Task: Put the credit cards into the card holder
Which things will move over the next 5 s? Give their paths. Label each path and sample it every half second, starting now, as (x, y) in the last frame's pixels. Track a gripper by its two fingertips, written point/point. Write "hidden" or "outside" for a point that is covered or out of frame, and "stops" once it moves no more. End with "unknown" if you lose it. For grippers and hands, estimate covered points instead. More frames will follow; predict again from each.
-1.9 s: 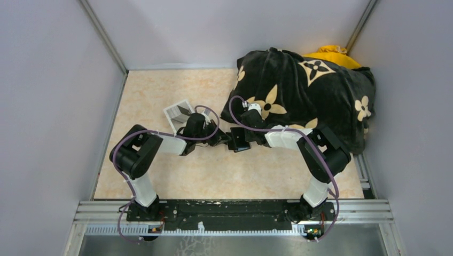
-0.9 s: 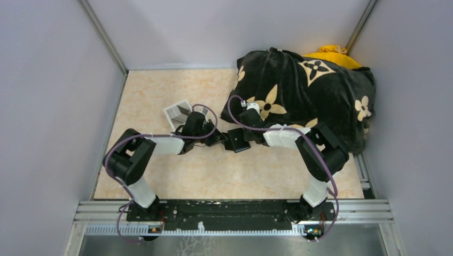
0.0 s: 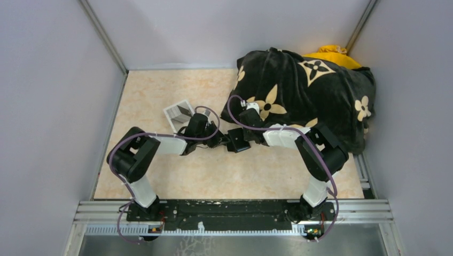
black card holder: (239, 139) (239, 139) (239, 140) (237, 140) (236, 141) (235, 142) (237, 143) (243, 142) (246, 142) (249, 142) (251, 142)
black credit card: (232, 143) (232, 143) (231, 143) (232, 143) (234, 143) (235, 143) (237, 142) (245, 140) (248, 141) stops
robot's left gripper: (230, 140)/(230, 140) (229, 140)/(229, 140) (227, 140)/(227, 140) (231, 139)/(231, 139) (234, 138)/(234, 138) (233, 140)/(233, 140) (236, 139)/(236, 139) (244, 134)/(244, 134) (247, 137)/(247, 137) stops
robot's right gripper: (247, 135)/(249, 135) (247, 135)/(249, 135) (247, 135)/(249, 135) (247, 135)/(249, 135) (244, 135)/(247, 135) (239, 139)/(241, 138) (242, 141)/(244, 141) (252, 143)/(255, 142) (260, 142)/(264, 143) (266, 144)/(273, 145) (254, 143)/(267, 142)

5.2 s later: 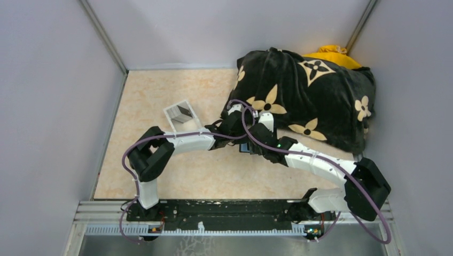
robot's right gripper: (254, 145)/(267, 144) (255, 148)/(268, 146) (254, 148)/(267, 146) (252, 149)/(265, 147) (251, 148)/(264, 146) (251, 144)/(263, 143) (249, 144)/(262, 143) (262, 147)/(274, 147) (269, 141)/(281, 142) (267, 137)/(280, 138) (254, 143)/(261, 143)

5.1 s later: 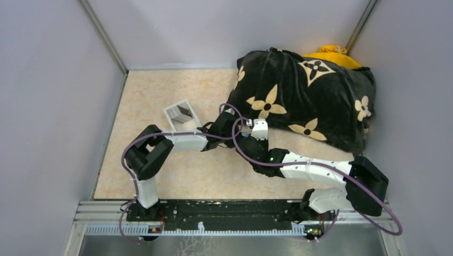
robot's right gripper: (255, 144)/(258, 144) (257, 152)/(257, 152) (253, 151)/(254, 151) (255, 148)/(256, 148) (260, 142)/(261, 142) (268, 142)/(268, 142) (271, 146)/(271, 146) stops

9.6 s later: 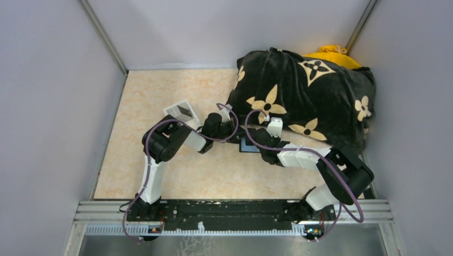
black credit card: (251, 137) (253, 139) (253, 140) (252, 141) (250, 143) (250, 144) (249, 146) (250, 147) (252, 148) (253, 148) (255, 144)
robot's left gripper: (249, 133)/(249, 133) (253, 135)/(253, 135) (253, 138)/(253, 138) (252, 139)/(252, 139) (249, 140)/(249, 140) (250, 141)/(250, 141) (250, 143)/(250, 143) (251, 146)/(251, 146) (252, 146)/(252, 146) (253, 143)/(253, 143) (254, 140)/(254, 140)

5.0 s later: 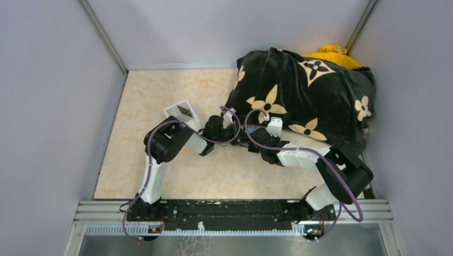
black card holder: (258, 139) (259, 139) (260, 139) (261, 139) (261, 140) (256, 143) (250, 149) (248, 149) (248, 148) stops
black credit card: (255, 144) (254, 140) (251, 135) (255, 133) (257, 136) (252, 141) (245, 147) (243, 147) (243, 145) stops
robot's left gripper: (255, 140)/(255, 140) (252, 135)/(252, 135) (250, 131)/(250, 131) (254, 130)/(254, 130) (256, 133)/(256, 133) (251, 139)/(251, 139) (243, 145)/(243, 145) (241, 146)/(241, 146) (240, 141)/(240, 141) stops
robot's right gripper: (270, 146)/(270, 146) (270, 146)/(270, 146) (270, 146)/(270, 146) (270, 146)/(271, 146) (276, 146)/(277, 146) (281, 143)/(283, 144) (272, 139)/(273, 139) (267, 134)/(268, 134) (272, 136)/(275, 136) (259, 144)/(264, 145) (261, 147)/(264, 147)

